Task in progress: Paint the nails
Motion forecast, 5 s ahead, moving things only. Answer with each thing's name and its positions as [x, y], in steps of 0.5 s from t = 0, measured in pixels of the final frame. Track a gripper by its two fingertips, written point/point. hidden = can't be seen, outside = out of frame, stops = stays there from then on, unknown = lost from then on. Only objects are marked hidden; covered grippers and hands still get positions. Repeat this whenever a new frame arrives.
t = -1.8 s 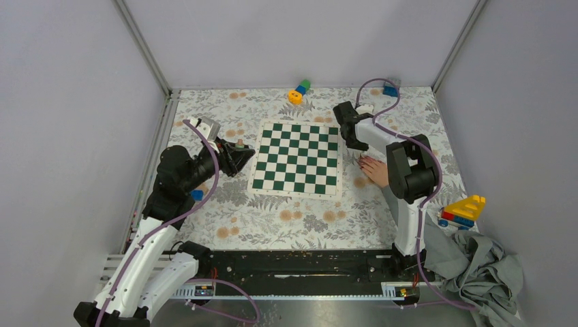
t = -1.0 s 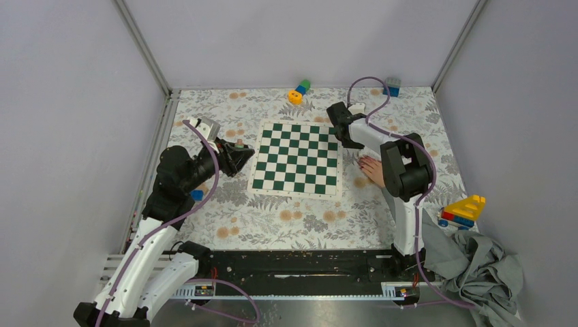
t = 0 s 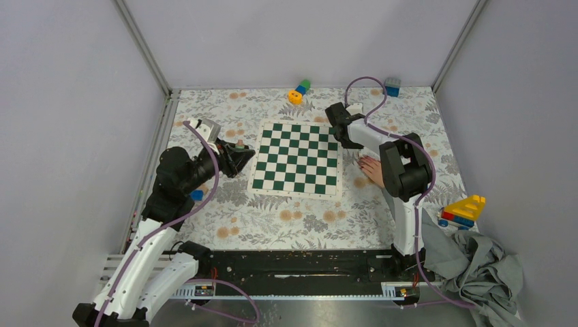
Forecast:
nail polish bottle: [240, 145] [239, 145] [239, 145] [240, 146] [240, 146] [244, 150] [263, 165] [277, 186] stops
white cap with brush: hidden hidden hidden hidden hidden hidden [333, 147] [314, 162] [298, 168] [292, 167] [288, 167]
robot's left gripper: [249, 147]/[254, 150] [249, 147]/[254, 150] [249, 148]/[254, 151] [249, 149]/[254, 152] [249, 149]/[254, 152] [251, 150]/[255, 153] [275, 168]/[277, 174] [289, 193]/[289, 199] stops
robot's right gripper: [357, 146]/[363, 146] [358, 147]/[364, 147] [359, 151]/[364, 151] [359, 147]/[365, 147] [362, 137]/[369, 138] [360, 137]/[366, 138] [331, 144]/[335, 141] [309, 164]/[309, 159] [293, 172]/[293, 167] [286, 171]/[286, 166] [283, 170]/[283, 165]

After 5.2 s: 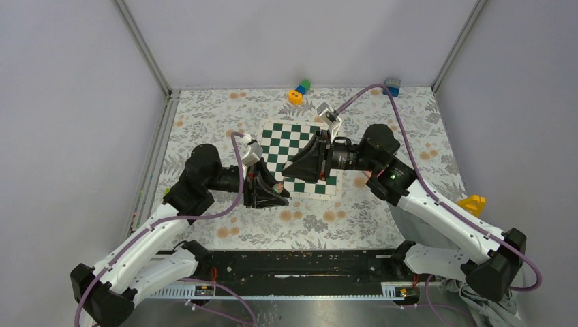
robot's right gripper: [282, 171]/[282, 167] [281, 174]/[281, 169] [280, 170]/[281, 165] [281, 168]/[282, 163] [283, 169]/[284, 165] [281, 173]/[282, 168] [279, 174]/[280, 169] [279, 173]/[280, 169] [277, 176]/[277, 171] [276, 179]/[277, 174] [275, 181]/[276, 176]

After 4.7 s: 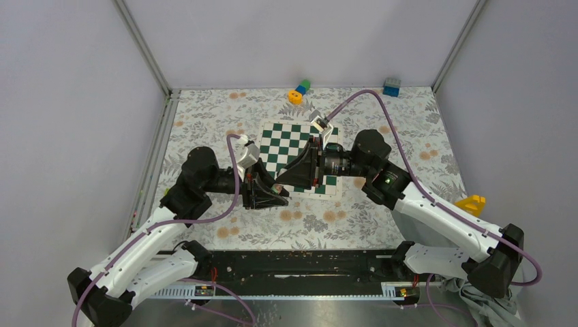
nail polish bottle: [277, 188] [277, 188] [275, 187] [271, 182] [264, 177] [262, 177] [264, 178] [267, 178] [274, 181] [278, 188] [278, 190]
white cap with brush: [282, 173] [281, 175] [279, 175] [274, 172] [269, 168] [268, 168] [271, 170] [275, 170] [282, 174] [285, 181] [286, 183]
robot's left gripper: [289, 195]/[289, 201] [289, 193]/[289, 199] [287, 191]/[287, 197] [282, 183]/[284, 189] [271, 177]/[275, 181] [271, 177]/[274, 181] [273, 175]/[277, 180] [276, 177]/[279, 183] [297, 181]/[296, 188] [294, 197]/[291, 204] [295, 199]/[292, 206]
robot's right gripper: [276, 179]/[277, 174] [274, 182]/[275, 177] [272, 181]/[274, 176] [268, 173]/[272, 170] [262, 166]/[268, 166] [259, 170]/[267, 170] [259, 170]/[273, 168] [275, 158]/[288, 155] [304, 183]/[307, 159] [296, 186]/[294, 161] [286, 192]/[282, 168]

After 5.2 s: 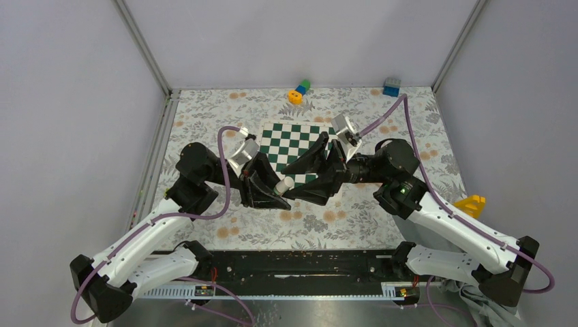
nail polish bottle: [278, 190] [278, 189] [278, 188] [278, 185] [272, 174] [266, 171] [267, 170] [269, 167] [274, 174] [278, 184] [277, 187]
white cap with brush: [286, 183] [286, 182] [286, 181] [285, 177] [275, 163] [269, 160] [269, 159] [272, 156] [277, 164] [280, 174] [281, 178]
robot's left gripper: [295, 199]/[292, 206] [295, 198]/[292, 205] [295, 198]/[292, 205] [295, 194]/[293, 201] [285, 173]/[288, 178] [275, 168]/[279, 173] [276, 167]/[280, 172] [277, 165]/[281, 170] [287, 173]/[290, 179] [294, 197]/[293, 204] [294, 198]/[292, 205]
robot's right gripper: [285, 192]/[281, 171] [280, 192]/[278, 179] [279, 190]/[278, 182] [279, 187]/[279, 179] [267, 167]/[270, 163] [262, 163]/[266, 161] [261, 163]/[270, 160] [265, 163]/[280, 157] [286, 173]/[295, 158] [284, 180]/[283, 159] [283, 188]/[278, 171]

